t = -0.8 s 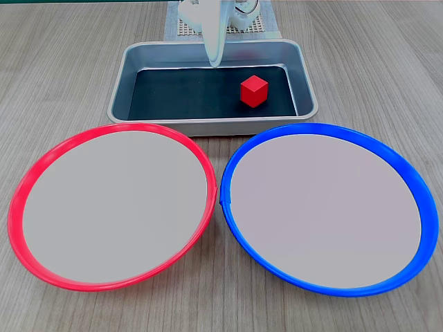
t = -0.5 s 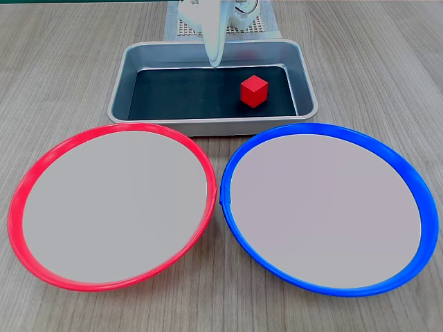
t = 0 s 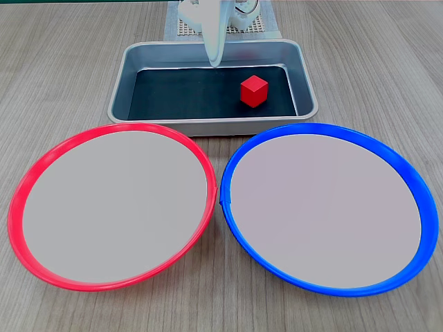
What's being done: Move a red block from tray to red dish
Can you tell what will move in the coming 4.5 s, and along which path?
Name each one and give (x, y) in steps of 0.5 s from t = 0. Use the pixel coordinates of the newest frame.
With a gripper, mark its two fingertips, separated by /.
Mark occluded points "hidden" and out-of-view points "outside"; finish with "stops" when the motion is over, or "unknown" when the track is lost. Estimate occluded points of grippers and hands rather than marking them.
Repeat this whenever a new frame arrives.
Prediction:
red block: (254, 91) (254, 91) (254, 91) (246, 83) (237, 75) (207, 78) (122, 158) (97, 232) stops
white robot gripper: (215, 66)/(213, 61) (217, 66)/(216, 61) (213, 53)/(213, 48) (214, 57)/(221, 58) (216, 61)/(229, 67) (198, 74)/(211, 84) (138, 94)/(136, 100) (164, 73)/(162, 70) (201, 62)/(199, 55) (203, 66)/(200, 59)

